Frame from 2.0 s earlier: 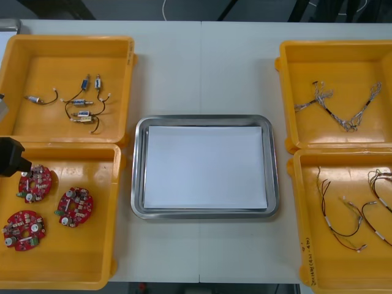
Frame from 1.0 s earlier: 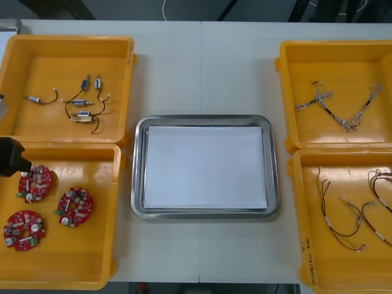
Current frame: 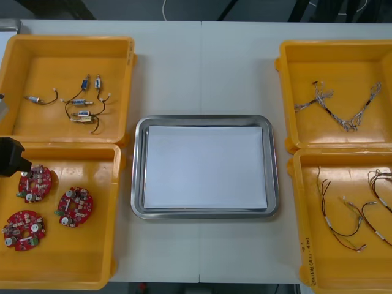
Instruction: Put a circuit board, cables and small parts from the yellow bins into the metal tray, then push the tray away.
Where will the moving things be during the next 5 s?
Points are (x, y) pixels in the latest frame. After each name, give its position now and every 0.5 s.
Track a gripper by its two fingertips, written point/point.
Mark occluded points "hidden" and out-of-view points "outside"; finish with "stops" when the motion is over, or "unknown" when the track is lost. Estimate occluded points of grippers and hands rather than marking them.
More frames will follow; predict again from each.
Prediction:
robot's left gripper: (28, 169)/(4, 169) (28, 169)/(4, 169) (28, 169)/(4, 169) (28, 169)/(4, 169) (28, 169)/(4, 169) (28, 170)/(4, 170) (33, 169)/(10, 170) (36, 192)/(14, 193) (41, 208)/(20, 210) (51, 217)/(31, 218) (51, 220)/(31, 222)
robot's right gripper: outside outside outside outside outside outside outside outside outside outside (385, 204)/outside

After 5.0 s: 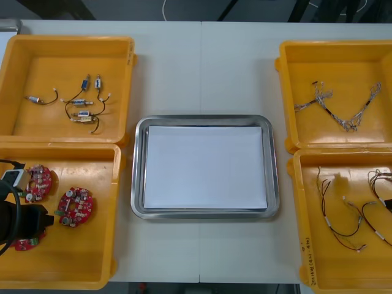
red round circuit board: (24, 230) (24, 230) (26, 230) (24, 229) (5, 227) (9, 198) (47, 171) (99, 167) (139, 174) (159, 181) (166, 184)
red, black and yellow cable: (381, 192) (381, 192) (381, 192) (381, 192) (382, 191) (385, 187) (386, 181) hidden (388, 132) (382, 128) (376, 135)
robot's left gripper: (51, 220)/(31, 222) (56, 224)/(37, 225) (49, 225)/(43, 226) (47, 225)/(41, 225) (21, 225)/(14, 225) (23, 197)/(16, 196) (68, 171)/(62, 169) (119, 172)/(113, 169) (165, 176)/(159, 172) (180, 188)/(175, 184) (184, 193)/(179, 190)
robot's right gripper: (385, 204)/outside (380, 208)/outside (376, 210)/outside (374, 209)/(391, 203) (380, 207)/(386, 204) (383, 206)/(383, 206) outside outside outside outside outside

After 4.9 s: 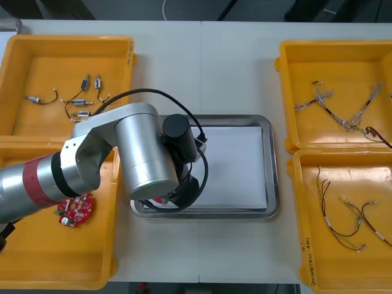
red, black and yellow cable: (376, 135) (374, 138) (374, 150) (371, 155) (331, 159) (285, 159) (246, 162) (242, 166) (237, 170) (232, 175) (231, 180)
robot's left gripper: (183, 193)/(178, 189) (185, 193)/(180, 190) (195, 190)/(178, 180) (191, 187)/(173, 177) (170, 160)/(149, 153) (138, 114)/(116, 114) (84, 95)/(62, 100) (43, 90)/(20, 98) (27, 87)/(7, 98) (41, 81)/(25, 94) (45, 90)/(32, 103)
robot's right gripper: outside outside (388, 164)/(388, 164) (377, 162)/(378, 162) (335, 162)/(335, 161) (288, 160)/(288, 159) (234, 160)/(234, 160) (231, 159)/(231, 158) (224, 176)/(224, 176) (226, 179)/(226, 178) (234, 186)/(234, 186)

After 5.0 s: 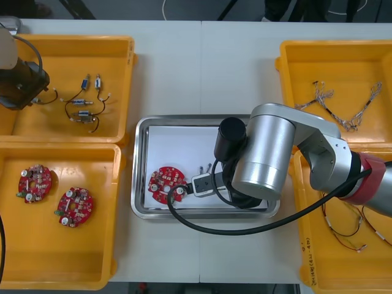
small solenoid with black wire: (39, 99) (39, 99) (39, 100) (39, 100) (36, 97) (49, 88) (93, 107) (132, 130) (157, 148) stops
robot's left gripper: (45, 90)/(32, 103) (46, 96)/(33, 109) (42, 99)/(37, 104) (41, 99)/(38, 103) (38, 98)/(33, 102) (45, 89)/(40, 93) (100, 102)/(94, 103) (139, 128)/(133, 129) (163, 144)/(157, 144) (160, 149)/(154, 148) (166, 148)/(148, 148)
robot's right gripper: (234, 186)/(234, 186) (235, 199)/(231, 180) (232, 203)/(228, 183) (250, 167)/(252, 146) (268, 157)/(279, 137) (309, 145)/(328, 133) (353, 147)/(376, 140) (373, 150)/outside (377, 132)/outside (377, 111)/outside (371, 108)/outside

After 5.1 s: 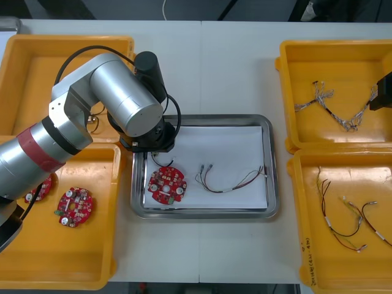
grey twisted wire bundle: (366, 107) (366, 107) (366, 107) (366, 107) (366, 107) (366, 107) (366, 107) (366, 106) (372, 105) (386, 98) (387, 70)
robot's left gripper: (166, 148)/(147, 148) (166, 147)/(148, 147) (161, 136)/(140, 137) (149, 116)/(127, 119) (119, 90)/(97, 96) (93, 79)/(71, 88) (80, 79)/(59, 88) (77, 74)/(57, 82) (76, 82)/(57, 91) (79, 82)/(62, 92) (83, 86)/(66, 95)
robot's right gripper: (371, 109)/outside (368, 108)/(390, 114) (369, 92)/(390, 99) (367, 89)/(386, 97) (361, 97)/(378, 106) (356, 107)/(372, 117) (354, 105)/(368, 115) (362, 109)/(362, 109) (370, 102)/(371, 102) outside outside

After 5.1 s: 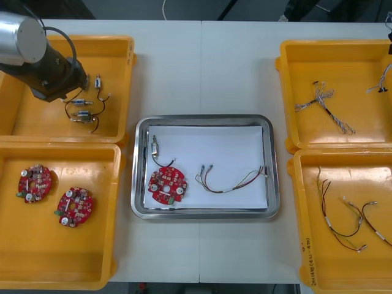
grey twisted wire bundle: (387, 64) (345, 70) (308, 86) (278, 115) (257, 133) (239, 145) (231, 145) (227, 146) (228, 147) stops
small solenoid with black wire: (77, 103) (77, 103) (77, 103) (76, 104) (77, 104) (77, 105) (76, 104) (71, 99) (61, 94) (54, 89) (48, 85)
robot's left gripper: (84, 88)/(67, 97) (84, 92)/(68, 101) (86, 95)/(71, 104) (89, 95)/(73, 103) (87, 101)/(74, 108) (83, 103)/(79, 105) (82, 103)/(79, 104) (77, 95)/(74, 97) (62, 87)/(59, 89) (51, 82)/(47, 83) (52, 80)/(48, 82)
robot's right gripper: (391, 54)/outside (343, 70)/(344, 70) (308, 85)/(308, 84) (276, 117)/(276, 117) (255, 135)/(256, 135) (239, 143)/(239, 143) (230, 139)/(230, 139) (227, 141)/(227, 141) (230, 142)/(230, 142) (231, 150)/(231, 131) (229, 151)/(230, 133)

